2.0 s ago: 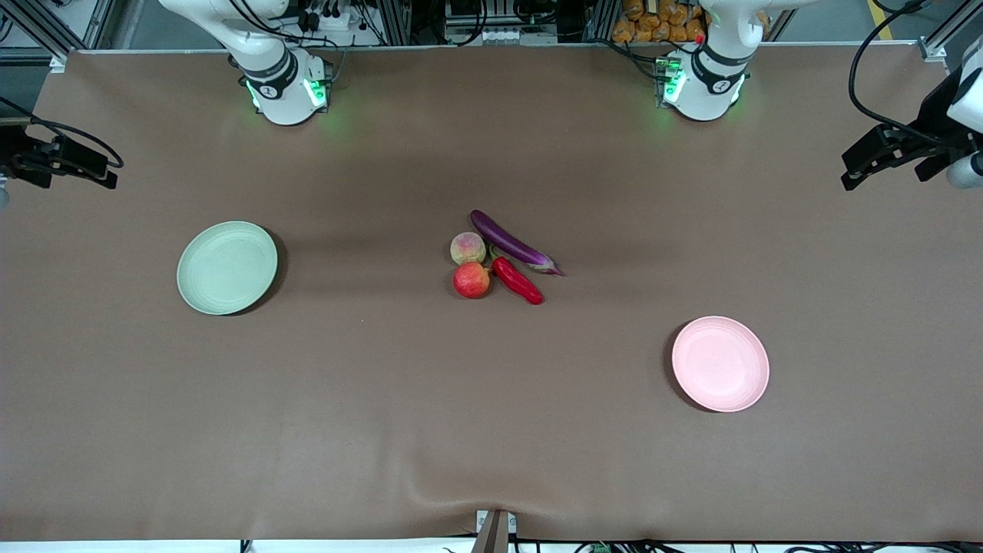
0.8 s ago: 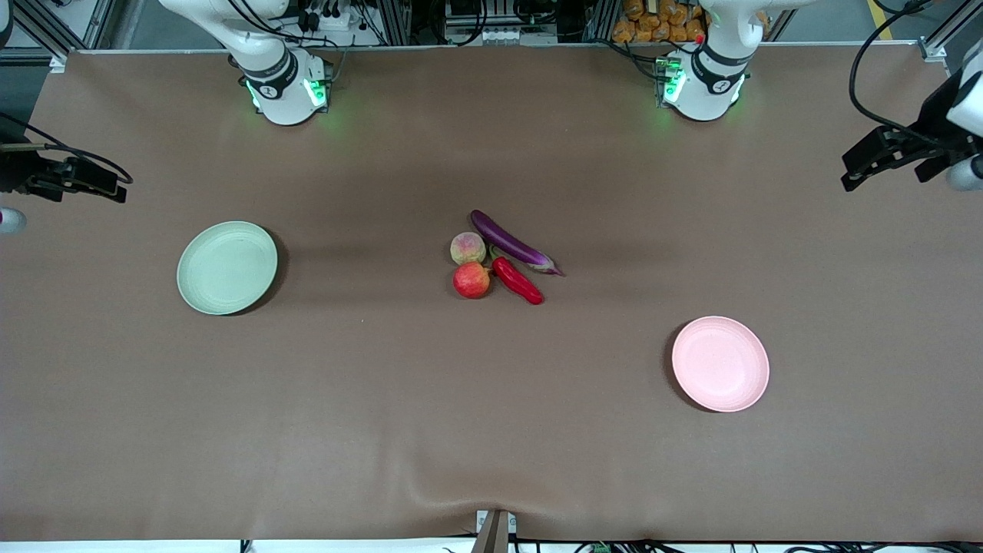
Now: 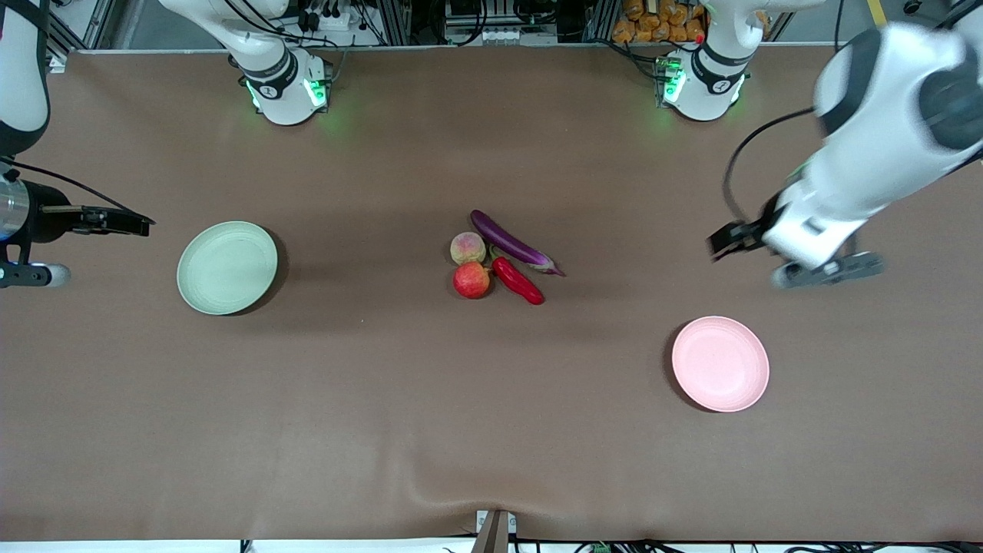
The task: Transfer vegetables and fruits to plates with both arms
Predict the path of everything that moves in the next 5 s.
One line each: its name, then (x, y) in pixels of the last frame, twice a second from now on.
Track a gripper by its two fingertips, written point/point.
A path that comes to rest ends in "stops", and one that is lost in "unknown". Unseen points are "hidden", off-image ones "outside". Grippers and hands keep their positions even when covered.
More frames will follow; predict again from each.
purple eggplant: (515, 244) (515, 244) (515, 244) (515, 244) (515, 244) (517, 244) (527, 244) (616, 275) (717, 324) (732, 338) (719, 343)
robot's left gripper: (718, 257)/(771, 249) (616, 292)/(659, 273) (573, 285)/(607, 258) (542, 269)/(570, 241) (523, 269)/(548, 242) (527, 267)/(548, 243) (538, 263)/(548, 252) (632, 304)/(644, 295) (735, 354)/(748, 346) (747, 370)/(760, 363) (724, 378)/(759, 359)
robot's right gripper: (91, 228)/(145, 229) (106, 227)/(158, 228) (123, 232)/(172, 233) (143, 239)/(189, 243) (161, 242)/(206, 250) (184, 246)/(226, 254) (220, 246)/(261, 259) (295, 253)/(333, 274) (389, 257)/(426, 277) (436, 238)/(472, 252) (451, 235)/(486, 247)

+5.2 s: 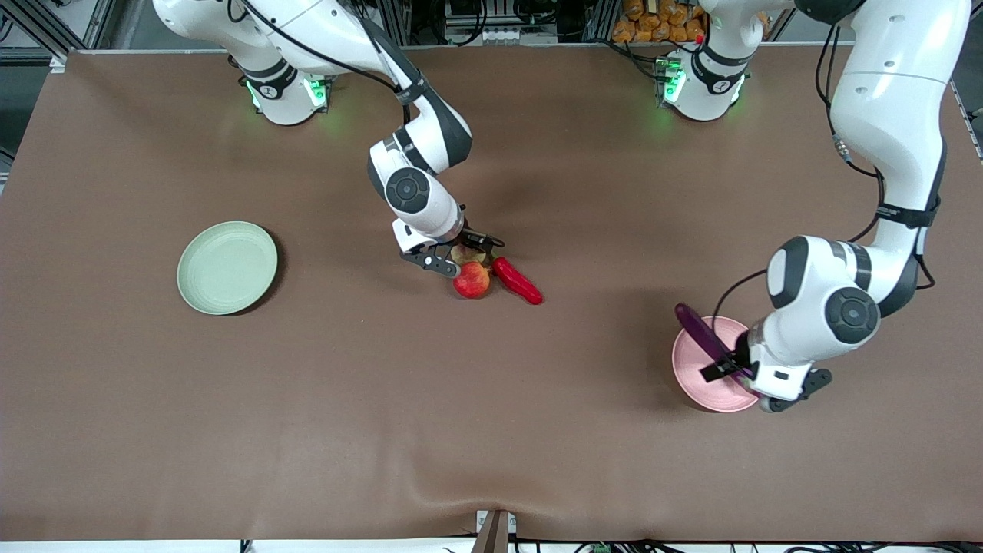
pink-green peach: (467, 249) (417, 248) (353, 249) (234, 268) (214, 263) hidden hidden hidden (215, 261) stops
red chili pepper: (518, 280) (518, 280) (518, 280) (518, 280) (527, 282) (599, 304) (670, 326) (714, 347) (721, 362) (718, 369) (707, 373)
red pomegranate: (472, 280) (472, 280) (472, 280) (472, 280) (472, 280) (472, 280) (472, 280) (472, 280) (472, 280) (449, 277) (366, 269)
robot's left gripper: (704, 373)/(739, 352) (652, 359)/(686, 335) (577, 331)/(609, 305) (524, 305)/(551, 277) (511, 292)/(530, 269) (539, 301)/(549, 291) (652, 339)/(664, 329) (711, 359)/(723, 350) (718, 373)/(729, 364) (714, 383)/(724, 373) (702, 390)/(716, 375)
robot's right gripper: (448, 237)/(483, 249) (444, 237)/(472, 248) (338, 243)/(368, 254) (207, 260)/(236, 266) (197, 255)/(223, 258) (194, 249)/(226, 253) (267, 253)/(298, 270) (404, 260)/(431, 287) (462, 265)/(487, 291) (456, 273)/(476, 293) (335, 260)/(363, 279)

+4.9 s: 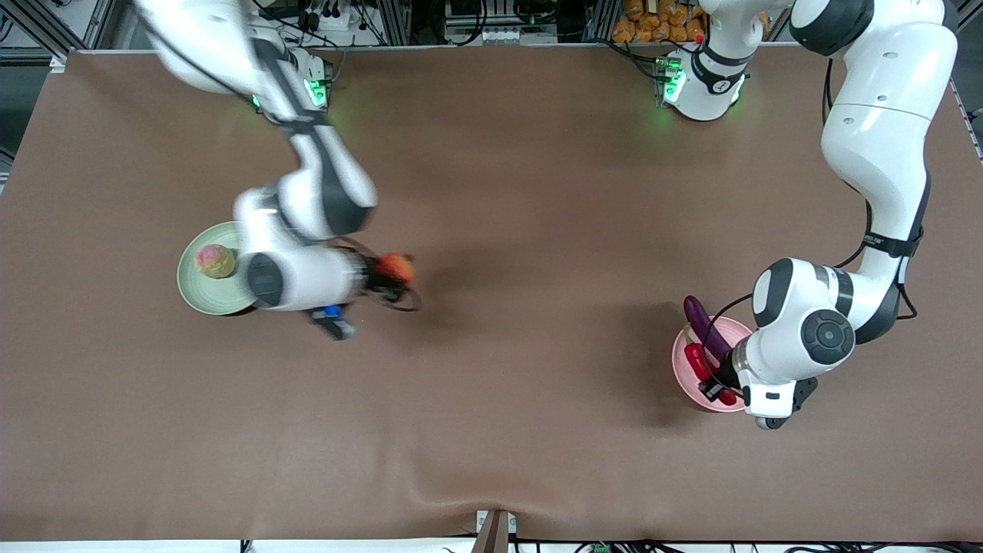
red pomegranate: (395, 270) (267, 266) (240, 271) (247, 280) stops
robot's left gripper: (704, 387)/(715, 376) (706, 404)/(733, 374) (763, 369)/(806, 341) (824, 275)/(882, 255) (858, 212)/(926, 196) (876, 180)/(944, 171) (871, 172)/(939, 164) (861, 172)/(928, 165) (853, 169)/(920, 163) stops
robot's right gripper: (370, 263)/(397, 282) (242, 264)/(271, 277) (220, 268)/(247, 277) (201, 268)/(239, 278) (145, 267)/(192, 273) (86, 228)/(141, 226) (27, 190)/(92, 178) (37, 181)/(103, 166) stops

